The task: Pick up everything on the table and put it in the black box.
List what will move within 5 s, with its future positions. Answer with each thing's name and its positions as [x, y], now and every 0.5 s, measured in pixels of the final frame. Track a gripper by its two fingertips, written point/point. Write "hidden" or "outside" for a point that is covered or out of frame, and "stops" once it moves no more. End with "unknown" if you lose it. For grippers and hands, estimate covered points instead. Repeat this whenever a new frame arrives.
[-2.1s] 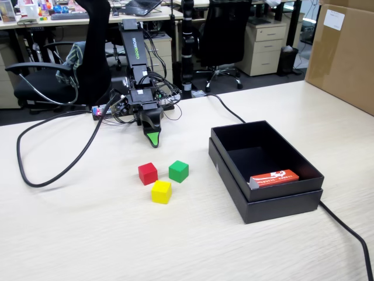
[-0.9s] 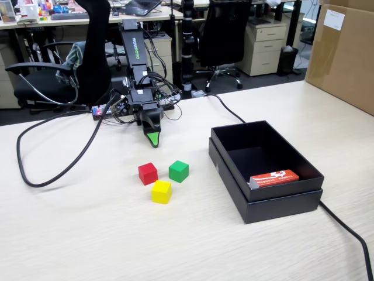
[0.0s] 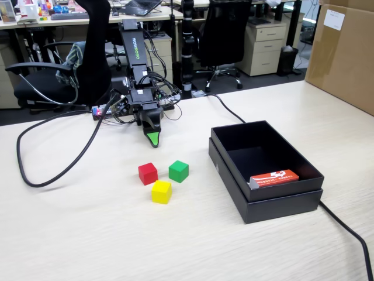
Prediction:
red cube: [148, 174] [148, 174] [148, 174] [148, 174] [147, 173] [145, 169] [162, 141] [222, 122] [245, 151] [244, 158] [244, 158]
black robot gripper: [155, 146]/[157, 130] [155, 146]/[157, 130] [152, 150]/[153, 145] [149, 154]/[150, 160] [147, 159]/[147, 171] [145, 163]/[144, 175] [160, 142]/[162, 151] [217, 126]/[228, 129] [239, 151]/[255, 153] [219, 148]/[238, 150] [182, 139]/[194, 142]

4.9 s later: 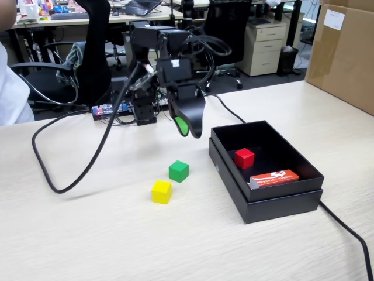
green cube: [179, 172] [179, 172] [179, 172] [180, 171] [238, 108] [241, 129] [243, 149] [245, 170] stops
yellow cube: [161, 192] [161, 192] [161, 192] [161, 192] [161, 192] [161, 192] [161, 192] [161, 192] [161, 192] [161, 192] [176, 174]
black robot gripper: [185, 135]/[198, 138] [174, 152]/[180, 160] [177, 170]/[186, 183] [178, 171]/[181, 183] [231, 112]/[244, 116] [227, 118]/[242, 120] [223, 123]/[239, 124] [219, 129]/[236, 128] [172, 149]/[178, 156] [155, 173]/[156, 186] [170, 169]/[173, 181]

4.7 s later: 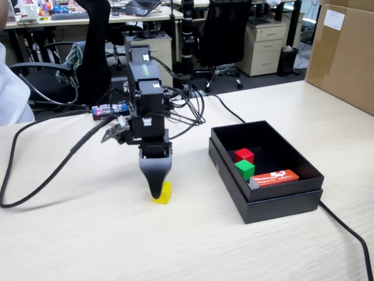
yellow cube: [161, 192] [185, 163] [209, 133] [226, 121] [234, 136] [243, 150] stops
black robot gripper: [155, 184]/[156, 198] [179, 159]/[184, 170] [203, 134]/[212, 141] [221, 122]/[236, 125] [230, 129]/[253, 129] [240, 135]/[269, 132] [204, 133]/[222, 125] [169, 130]/[174, 117] [158, 139]/[159, 124] [154, 147]/[155, 130] [153, 147]/[154, 130]

